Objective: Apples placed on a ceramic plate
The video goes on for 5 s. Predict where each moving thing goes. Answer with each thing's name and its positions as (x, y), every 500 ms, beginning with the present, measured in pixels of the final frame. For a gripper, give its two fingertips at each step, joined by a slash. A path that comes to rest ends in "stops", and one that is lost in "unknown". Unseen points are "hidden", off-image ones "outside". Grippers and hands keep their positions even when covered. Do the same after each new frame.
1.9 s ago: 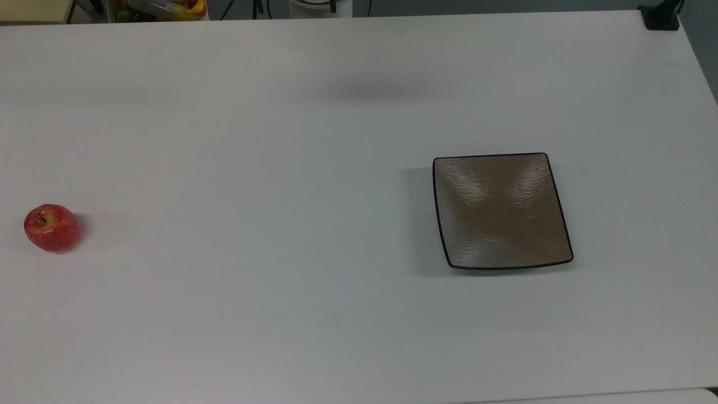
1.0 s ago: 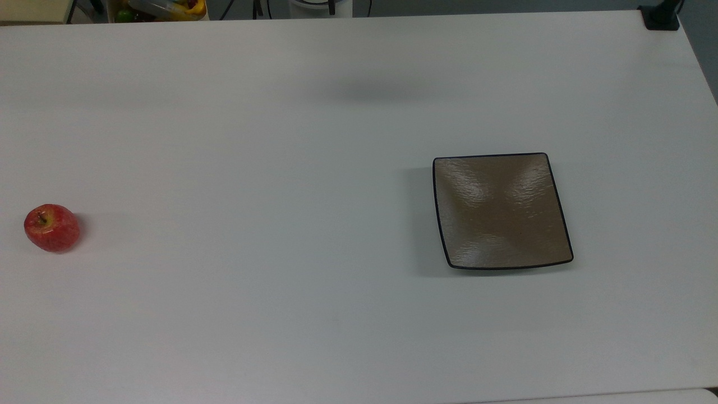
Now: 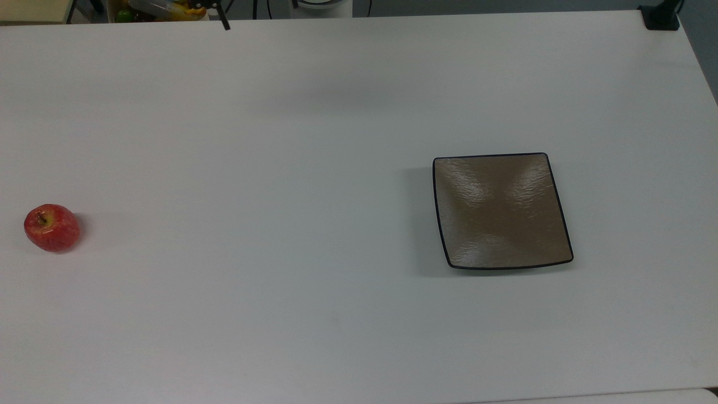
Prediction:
red apple: (52, 228) (52, 228) (52, 228) (52, 228) (52, 228) (52, 228) (56, 231) (41, 229) (32, 201) (94, 112) (208, 51)
gripper: (227, 26)/(289, 8) (106, 60)/(174, 52) (36, 119)/(101, 123) (20, 173)/(81, 182) (15, 203)/(71, 217) (19, 214)/(74, 228) (37, 228)/(80, 239) (34, 229)/(77, 239) (1, 205)/(50, 217) (67, 119)/(118, 124) (183, 41)/(234, 35)

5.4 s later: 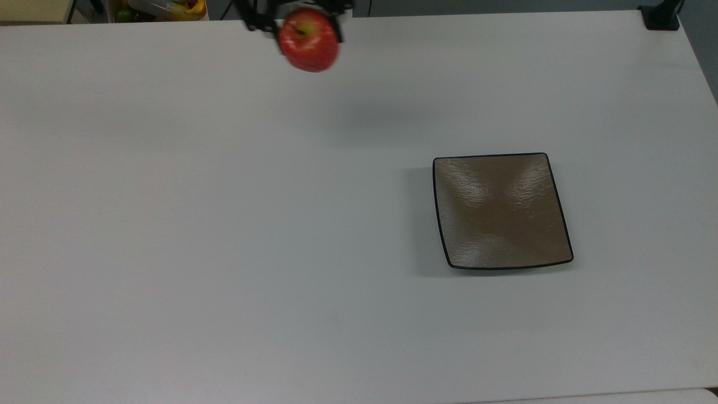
red apple: (309, 39) (411, 86) (473, 150) (497, 192) (502, 204) (503, 211) stops
gripper: (289, 51)/(339, 41) (391, 98)/(441, 89) (448, 161)/(494, 157) (474, 197)/(515, 195) (481, 210)/(519, 205) (483, 219)/(521, 215) (478, 218)/(526, 213) (480, 219)/(529, 214) (480, 195)/(539, 194) (448, 136)/(516, 142) (385, 59)/(443, 79)

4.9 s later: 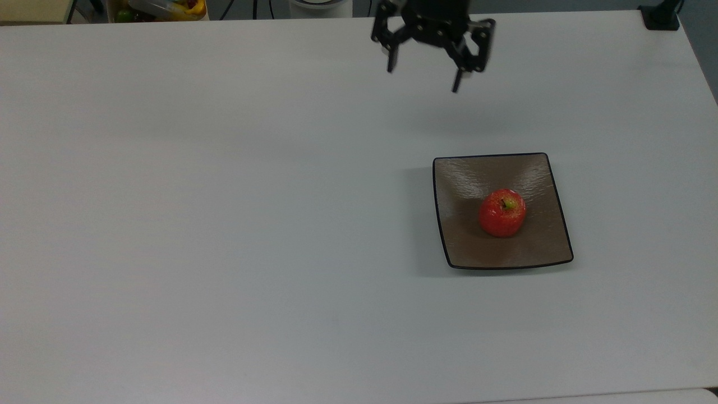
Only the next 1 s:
gripper: (394, 71)/(454, 89) (331, 11)/(390, 30) (287, 4)/(352, 3)

